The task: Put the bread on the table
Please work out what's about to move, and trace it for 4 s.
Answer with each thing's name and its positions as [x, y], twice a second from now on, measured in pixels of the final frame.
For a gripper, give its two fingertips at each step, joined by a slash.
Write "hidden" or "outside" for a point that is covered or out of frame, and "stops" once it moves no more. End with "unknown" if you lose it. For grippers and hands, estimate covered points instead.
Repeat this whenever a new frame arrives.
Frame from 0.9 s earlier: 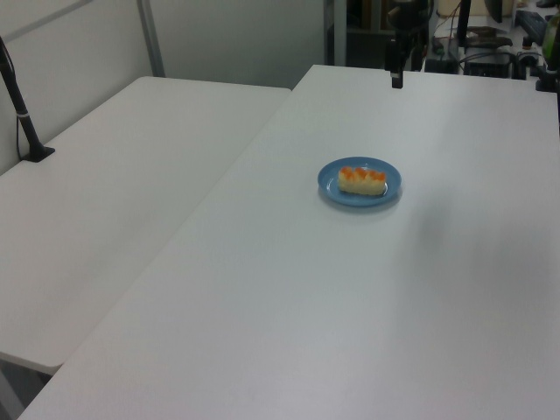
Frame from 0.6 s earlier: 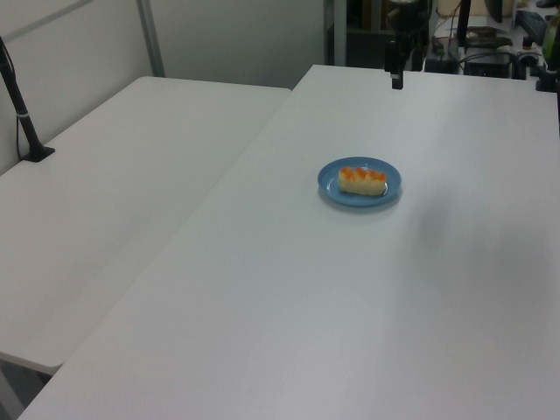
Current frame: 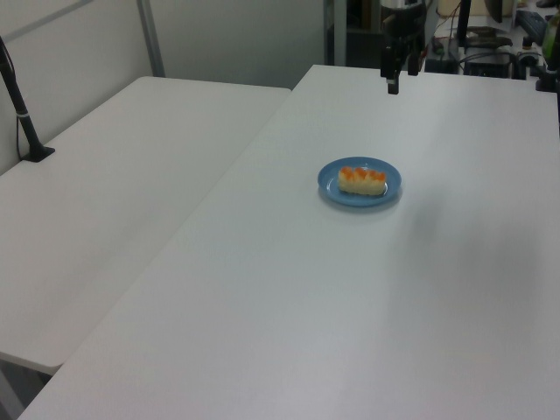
bread with orange top: [362, 181] [362, 181] [362, 181] [363, 182] [378, 154] [419, 136] [453, 136] [456, 142] [456, 142]
gripper: [412, 77]/[394, 94] [377, 123]/[360, 141] [363, 162]/[348, 182] [366, 175]/[358, 190] [368, 163]/[364, 171] [427, 136]/[425, 143] [456, 131]/[454, 141] [444, 103]/[435, 123] [429, 74]/[414, 96]

